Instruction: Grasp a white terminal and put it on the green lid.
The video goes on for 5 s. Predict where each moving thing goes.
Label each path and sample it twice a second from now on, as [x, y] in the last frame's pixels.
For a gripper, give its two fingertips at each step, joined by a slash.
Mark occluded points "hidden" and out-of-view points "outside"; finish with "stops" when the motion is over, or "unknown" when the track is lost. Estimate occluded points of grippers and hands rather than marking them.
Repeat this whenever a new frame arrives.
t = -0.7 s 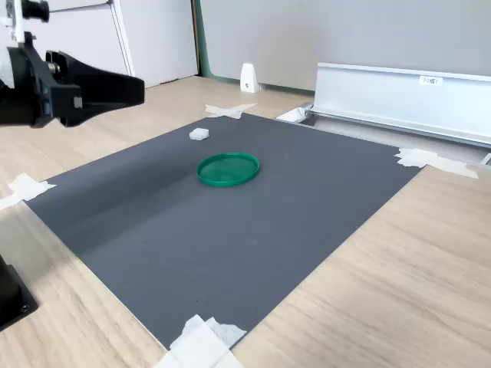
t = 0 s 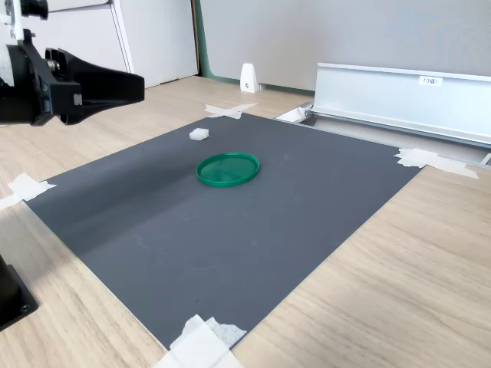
gripper: [136, 90]/[136, 90] [136, 90]/[136, 90] [146, 85]/[146, 85] [148, 85]/[148, 85] [150, 97]/[153, 97] [170, 79]/[217, 81] [173, 105]/[212, 106] [183, 117]/[217, 121] [182, 124]/[215, 130] [182, 130]/[214, 137] [192, 133]/[207, 136]

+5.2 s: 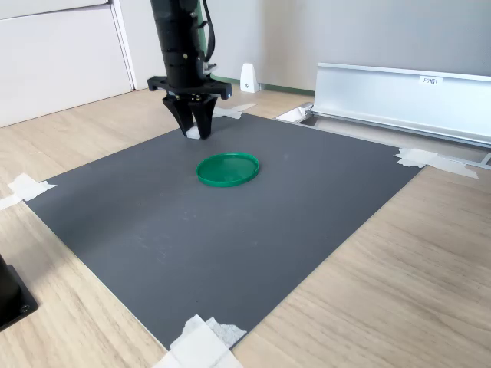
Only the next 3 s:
white terminal block: [195, 133] [198, 95] [202, 138] [218, 158] [220, 163] stops
gripper: [190, 131]/[205, 134] [194, 93]/[211, 95] [193, 139]/[213, 143] [209, 156]/[230, 160] [207, 162]/[236, 165] [222, 132]/[258, 131] [242, 40]/[242, 40]

